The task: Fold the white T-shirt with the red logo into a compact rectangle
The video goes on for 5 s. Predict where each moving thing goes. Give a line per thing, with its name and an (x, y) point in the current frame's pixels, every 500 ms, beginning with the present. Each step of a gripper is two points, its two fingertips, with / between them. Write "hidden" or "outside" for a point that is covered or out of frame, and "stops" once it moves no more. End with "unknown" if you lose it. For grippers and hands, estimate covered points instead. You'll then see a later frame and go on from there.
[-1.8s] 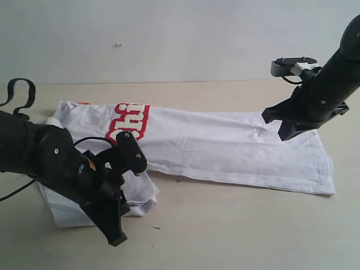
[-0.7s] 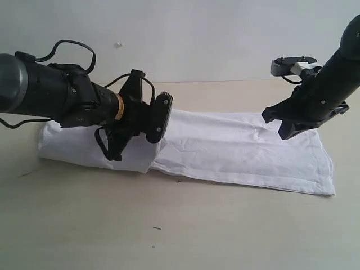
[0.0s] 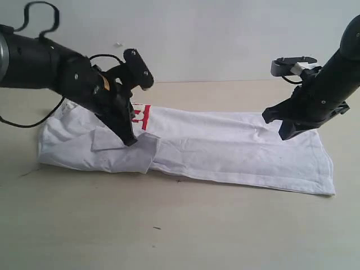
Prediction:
white T-shirt with red logo: (186, 145) (186, 145) (186, 145) (186, 145) (186, 145) (186, 145) (186, 145) (186, 145) (180, 145) (159, 151) (148, 165)
robot's left gripper: (133, 117)/(133, 117) (132, 160)/(133, 160) (127, 130)/(128, 131) (124, 98)/(124, 99) (122, 129)/(122, 130) (125, 146)/(125, 147) (125, 120)/(125, 120) (96, 103)/(97, 103) (82, 133)/(82, 134) (51, 148)/(51, 148) (33, 180)/(33, 180)
robot's right gripper: (281, 136)/(282, 136) (282, 138)/(282, 138) (282, 136)/(282, 136) (282, 134)/(282, 134) (282, 136)/(282, 136) (282, 138)/(282, 138) (282, 137)/(282, 137) (285, 143)/(285, 143) (287, 158)/(287, 158) stops

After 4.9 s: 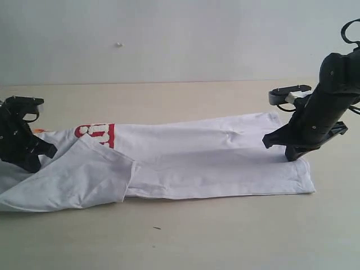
white T-shirt with red logo: (147, 164) (150, 168) (151, 169) (153, 172) (154, 173) (154, 173) (154, 173) (154, 173) (165, 168) (211, 151) (223, 183)
robot's left gripper: (37, 176)/(37, 176) (42, 145)/(43, 145) (66, 145)/(66, 146) (58, 136)/(59, 136) (45, 109)/(46, 109) outside/(1, 133) outside/(15, 159) (8, 165)/(13, 164) (36, 114)/(39, 113) (198, 51)/(203, 50) (208, 66)/(231, 65)
robot's right gripper: (290, 158)/(290, 158) (285, 135)/(285, 135) (274, 142)/(275, 142) (277, 156)/(277, 156) (288, 135)/(293, 135) (281, 130)/(295, 129) (280, 129)/(294, 128) (280, 128)/(293, 128) (279, 129)/(293, 129) (314, 46)/(331, 49) (295, 99)/(311, 102)

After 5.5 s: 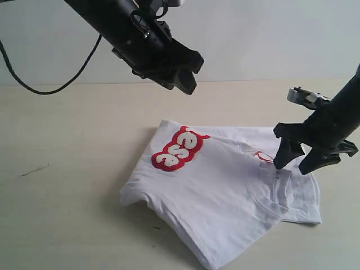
white T-shirt with red logo: (223, 183) (223, 183) (227, 176) (252, 163) (296, 157) (296, 157) (287, 157) (275, 161) (263, 164) (255, 167) (255, 166)
robot's left gripper: (176, 85)/(196, 91) (170, 86)/(189, 93) (167, 87)/(186, 94) (170, 77)/(189, 84) (171, 75)/(190, 82) (174, 101)/(192, 109) (162, 105)/(178, 114) (119, 123)/(134, 131) (124, 119)/(140, 127) (125, 120)/(141, 127) (127, 120)/(143, 126)
robot's right gripper: (274, 167)/(300, 173) (261, 169)/(281, 175) (273, 164)/(274, 164) (310, 75)/(311, 75) (358, 101)/outside (351, 146)/outside (295, 167)/(295, 167) (233, 173)/(236, 172) (289, 159)/(310, 162) (301, 156)/(329, 159) (293, 163)/(319, 167)

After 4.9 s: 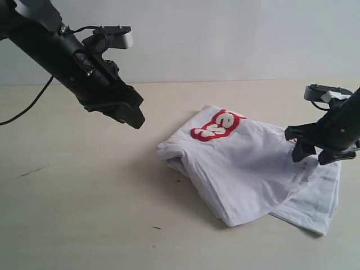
white T-shirt with red logo: (255, 167) (251, 164) (238, 157) (246, 156) (280, 148) (313, 140) (333, 143) (344, 153) (284, 163) (250, 169) (244, 169)
robot's left gripper: (127, 120)/(143, 126) (127, 120)/(143, 126) (128, 116)/(144, 123) (127, 117)/(143, 123) (127, 116)/(143, 123) (127, 116)/(143, 123) (127, 113)/(143, 120) (127, 113)/(143, 120) (124, 112)/(140, 119) (110, 100)/(126, 106) (112, 100)/(129, 105)
robot's right gripper: (293, 158)/(320, 162) (295, 160)/(313, 162) (283, 133)/(286, 133) (297, 135)/(301, 134) (314, 96)/(316, 95) outside outside (345, 129)/(353, 127) (228, 161)/(229, 160) (187, 141)/(202, 134) (283, 155)/(308, 157)

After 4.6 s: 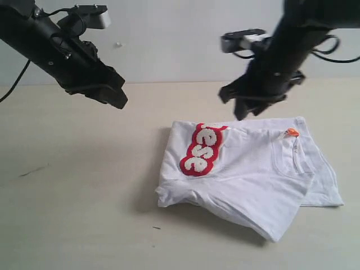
white T-shirt with red logo: (245, 170) (244, 168) (242, 168) (242, 168) (240, 168) (234, 169) (240, 162) (295, 147) (340, 134) (350, 131) (351, 130)
robot's right gripper: (236, 119)/(254, 114) (281, 159)/(305, 160) (278, 144)/(292, 146) (269, 148)/(289, 148) (262, 151)/(281, 151) (266, 158)/(275, 158) (264, 133)/(266, 132) (348, 80)/(350, 79) outside outside outside

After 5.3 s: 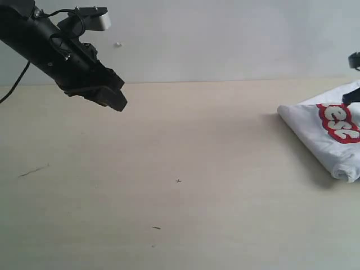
white T-shirt with red logo: (351, 130) (323, 136) (257, 143) (190, 150) (170, 155) (160, 155) (153, 153) (153, 153) (152, 154) (149, 155) (160, 138)
robot's left gripper: (110, 102)/(126, 108) (110, 102)/(126, 108) (110, 102)/(126, 108) (123, 136)/(130, 141) (160, 193)/(160, 194) (116, 189)/(116, 189) (90, 159)/(91, 159) (91, 135)/(92, 135) stops
robot's right gripper: outside (325, 142)/(325, 142) (219, 150)/(219, 150) (195, 127)/(196, 127) (237, 117)/(237, 117) (229, 144)/(229, 144) (246, 170)/(246, 170) (203, 142)/(224, 142) (200, 148)/(219, 148) (198, 162)/(217, 160) (202, 124)/(204, 123)

